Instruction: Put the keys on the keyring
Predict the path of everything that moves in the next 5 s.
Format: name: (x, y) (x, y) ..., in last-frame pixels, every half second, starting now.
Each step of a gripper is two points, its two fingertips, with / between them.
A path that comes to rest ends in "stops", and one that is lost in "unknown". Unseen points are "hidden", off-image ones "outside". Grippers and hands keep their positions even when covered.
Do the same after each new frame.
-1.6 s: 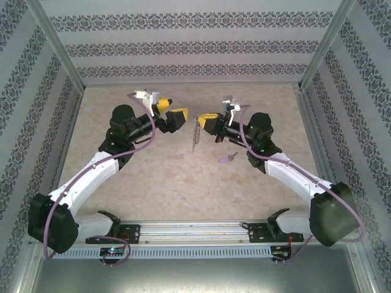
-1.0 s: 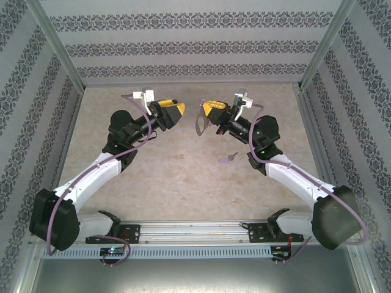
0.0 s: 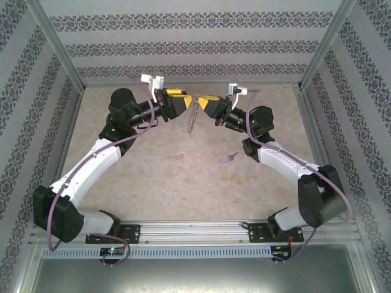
metal keyring with ringed plate: (193, 117) (195, 118) (202, 116) (200, 117) (196, 118) (195, 118) (198, 119) (201, 122) (202, 128) (204, 132) (203, 131)
robot's left gripper: (186, 93)/(191, 98) (190, 101)/(194, 105) (190, 103)/(192, 104) (190, 96)/(192, 97) (195, 99)/(196, 100) (197, 100)/(198, 101) (197, 100)/(197, 100) (202, 107)/(202, 107) (203, 116)/(203, 116) stops
robot's right gripper: (200, 99)/(200, 99) (202, 102)/(202, 102) (203, 102)/(203, 102) (203, 99)/(203, 99) (201, 100)/(201, 100) (200, 100)/(200, 100) (203, 101)/(204, 99) (216, 104)/(217, 101) (212, 112)/(213, 110) (207, 116)/(207, 115) (207, 115)/(207, 115)

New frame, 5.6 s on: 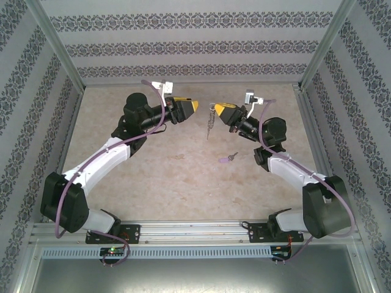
metal keyring with ringed plate: (211, 120) (210, 119) (205, 118) (206, 117) (204, 117) (203, 117) (204, 117) (204, 118) (203, 123) (200, 131) (196, 137)
robot's left gripper: (191, 100)/(197, 103) (198, 99)/(202, 100) (199, 102)/(203, 104) (202, 103)/(205, 105) (203, 103)/(205, 105) (203, 103)/(205, 104) (204, 102)/(204, 103) (204, 102)/(204, 102) (203, 107)/(203, 107) (197, 116)/(197, 116) (194, 122)/(195, 122)
robot's right gripper: (216, 106)/(216, 106) (214, 102)/(214, 102) (211, 101)/(211, 101) (210, 101)/(210, 101) (209, 101)/(209, 101) (209, 101)/(209, 101) (209, 101)/(209, 101) (209, 101)/(209, 100) (228, 112)/(230, 112) (235, 140)/(240, 143) (230, 157)/(236, 160)

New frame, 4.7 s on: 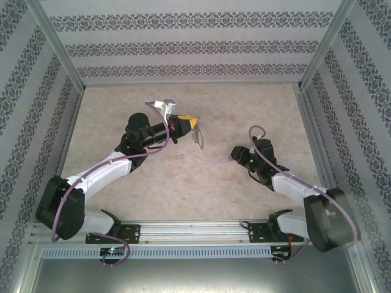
metal keyring with ringed plate: (198, 134) (195, 139) (196, 137) (198, 137) (198, 137) (199, 137) (199, 139) (203, 141) (206, 143) (210, 145) (211, 145)
key with purple tag: (229, 158) (229, 158) (229, 158) (229, 158) (227, 157) (225, 157) (227, 149) (226, 137) (224, 131) (220, 131) (217, 131)
robot's left gripper: (196, 120)/(196, 120) (194, 122)/(194, 123) (195, 123)/(195, 123) (196, 123)/(196, 123) (197, 123)/(197, 123) (197, 122)/(197, 122) (199, 124)/(200, 124) (202, 127)/(202, 127) (206, 128)/(206, 129) (211, 132)/(211, 132) (211, 132)/(211, 132)
robot's right gripper: (233, 151)/(239, 154) (231, 156)/(235, 158) (231, 155)/(234, 157) (230, 156)/(233, 158) (229, 157)/(229, 157) (228, 153)/(228, 153) (230, 145)/(230, 145) (229, 132)/(229, 132) (227, 127)/(227, 127) (222, 126)/(222, 126) (218, 128)/(218, 128)

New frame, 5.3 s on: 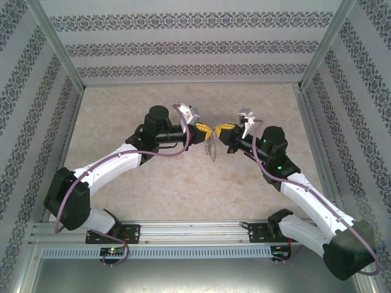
metal keyring with ringed plate: (211, 145) (211, 145) (211, 145) (211, 144) (210, 141) (210, 139) (210, 136) (209, 133) stops
key with purple tag: (216, 132) (216, 132) (216, 133) (216, 133) (214, 131) (213, 128) (213, 125) stops
robot's left gripper: (211, 132)/(211, 132) (212, 133)/(212, 133) (211, 131)/(211, 131) (211, 129)/(211, 129) (211, 126)/(211, 126) (211, 125)/(211, 126) (209, 120)/(209, 120) (209, 116)/(209, 116) stops
robot's right gripper: (216, 128)/(217, 127) (216, 127)/(216, 127) (219, 128)/(219, 128) (219, 128)/(219, 128) (216, 131)/(222, 128) (223, 129)/(229, 125) (219, 123)/(224, 119) (215, 117)/(218, 113) (214, 115)/(216, 113) (212, 116)/(212, 116) (212, 116)/(212, 116)

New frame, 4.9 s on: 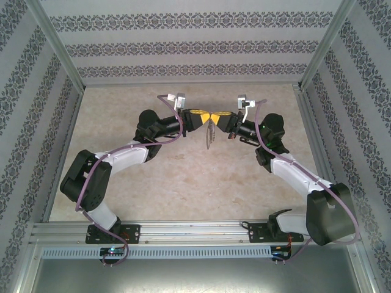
metal keyring with ringed plate: (211, 132) (211, 132) (211, 135) (209, 137) (204, 139) (201, 142) (199, 143) (199, 144) (199, 145) (199, 142) (200, 135)
key with purple tag: (211, 123) (211, 123) (213, 125) (211, 128) (206, 132) (204, 134) (203, 135) (203, 135) (203, 134) (202, 132) (201, 126)
robot's left gripper: (209, 115)/(209, 115) (209, 115)/(209, 115) (200, 107)/(202, 113) (196, 111)/(201, 119) (197, 120)/(200, 128) (198, 124)/(200, 129) (200, 126)/(201, 129) (201, 127)/(201, 129) (201, 128)/(201, 128) (197, 129)/(197, 129) (197, 119)/(197, 119)
robot's right gripper: (212, 116)/(212, 116) (213, 116)/(213, 116) (215, 119)/(215, 119) (211, 124)/(211, 124) (207, 128)/(207, 128) (206, 128)/(206, 128) (203, 130)/(203, 130) (203, 130)/(203, 130) (203, 129)/(203, 129) (209, 125)/(212, 120) (212, 135)/(218, 130)

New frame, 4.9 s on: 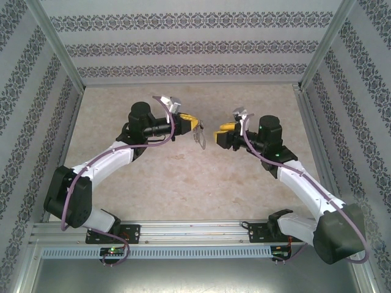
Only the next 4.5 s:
robot's right gripper: (213, 133)/(220, 128) (206, 134)/(212, 128) (203, 129)/(209, 123) (205, 128)/(205, 128) (203, 131)/(203, 131) (203, 136)/(203, 136) (205, 141)/(210, 136) (216, 125)/(222, 120) (208, 121)/(211, 117) (205, 122)/(208, 118)

